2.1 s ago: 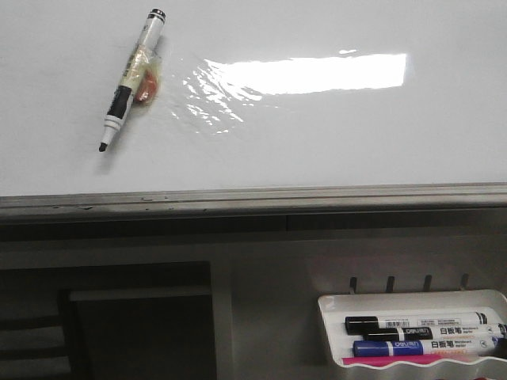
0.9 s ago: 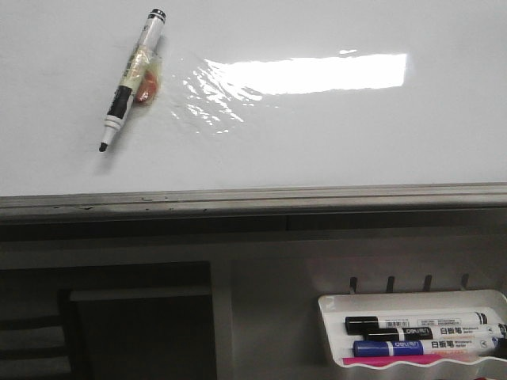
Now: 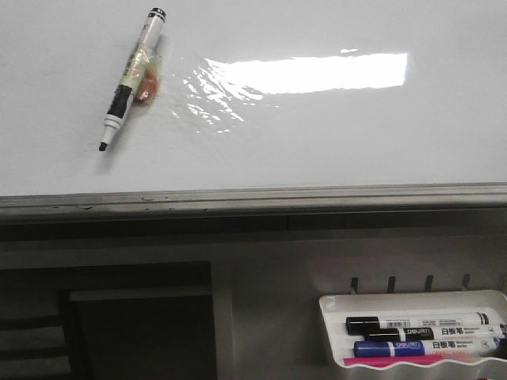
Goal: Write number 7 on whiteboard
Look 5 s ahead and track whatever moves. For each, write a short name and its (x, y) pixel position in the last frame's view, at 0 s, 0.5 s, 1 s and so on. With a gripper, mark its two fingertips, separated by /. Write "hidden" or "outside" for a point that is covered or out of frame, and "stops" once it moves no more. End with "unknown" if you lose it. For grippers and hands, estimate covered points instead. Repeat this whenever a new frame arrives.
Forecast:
black whiteboard marker with taped red magnet: (134, 78) (134, 78) (134, 78) (134, 78) (135, 76) (139, 69) (200, 98) (254, 116) (264, 103) (269, 91) (326, 35)
left gripper: outside outside outside outside (146, 99)/(119, 87) (146, 99)/(123, 84) (189, 146)/(164, 116) (232, 178)/(205, 136) (248, 169)/(219, 124) (263, 160)/(230, 113) outside
right gripper: outside outside outside outside outside outside (446, 12)/(424, 0) (393, 52)/(364, 0) (332, 75)/(318, 28) (296, 62)/(317, 73) outside

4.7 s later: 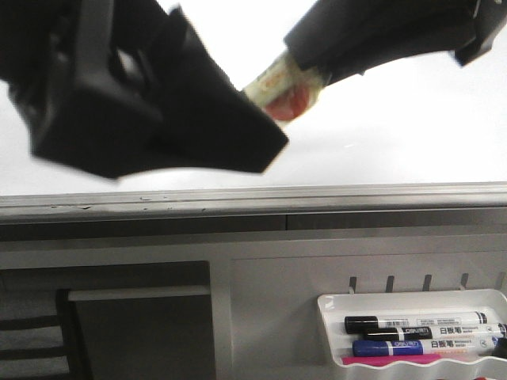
black whiteboard marker with taped red magnet: (275, 83) (360, 2) (337, 7) (321, 17) (333, 49) (345, 81) (357, 95) (368, 75) (373, 79) (318, 66) (225, 44)
left gripper: (276, 155)/(226, 95) outside outside outside outside outside outside (353, 115)/(321, 71) (343, 143)/(340, 107) (292, 139)/(299, 113) (218, 100)/(209, 84)
right gripper: (294, 52)/(321, 71) outside outside (332, 8)/(350, 17) (347, 38)/(366, 48) (362, 67)/(381, 78) (377, 75)/(397, 90) (388, 47)/(413, 66) (394, 49)/(421, 70) outside outside

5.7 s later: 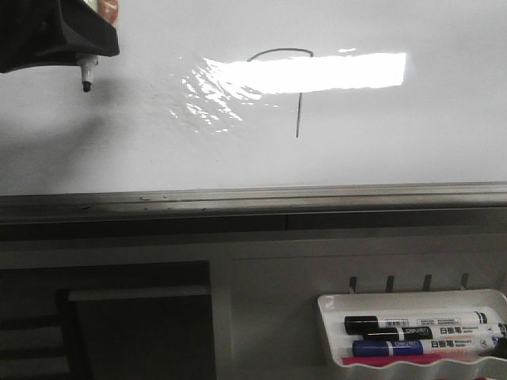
black whiteboard marker with taped red magnet: (94, 13) (139, 54) (145, 55) stops
left gripper: (115, 46)/(84, 44) (157, 92)/(127, 84) (186, 73)/(119, 85) outside outside outside outside outside outside outside outside

